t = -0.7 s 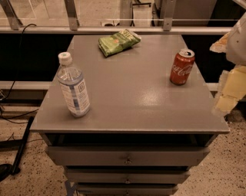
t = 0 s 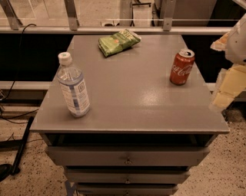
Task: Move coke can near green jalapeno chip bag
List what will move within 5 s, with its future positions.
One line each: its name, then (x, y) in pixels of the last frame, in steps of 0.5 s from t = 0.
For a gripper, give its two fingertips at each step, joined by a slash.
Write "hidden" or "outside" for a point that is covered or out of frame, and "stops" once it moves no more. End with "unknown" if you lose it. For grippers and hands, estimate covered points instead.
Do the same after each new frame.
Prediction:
red coke can: (182, 67) (182, 67) (182, 67) (182, 67) (182, 67) (182, 67) (183, 67) (185, 65) (187, 61) (180, 57) (165, 46)
robot gripper with yellow fingers: (214, 109)/(212, 47) (209, 103)/(212, 46) (204, 96)/(213, 46) (198, 91)/(210, 46) (189, 89)/(204, 48) (181, 85)/(195, 51) (176, 78)/(185, 55) (175, 71)/(181, 57) (177, 68)/(183, 53) (171, 64)/(177, 49) (156, 53)/(162, 39)

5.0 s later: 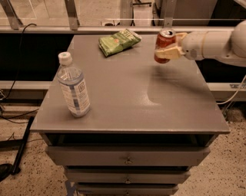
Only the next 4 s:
red coke can: (165, 46) (150, 40) (141, 38) (134, 39) (131, 39) stops
robot gripper with yellow fingers: (156, 53)/(162, 39) (142, 46)/(148, 33) (133, 44)/(139, 32) (126, 44)/(132, 32) (124, 44)/(130, 33) (123, 46)/(130, 32) (120, 49)/(132, 30) (126, 51)/(148, 27) (143, 49)/(165, 25)

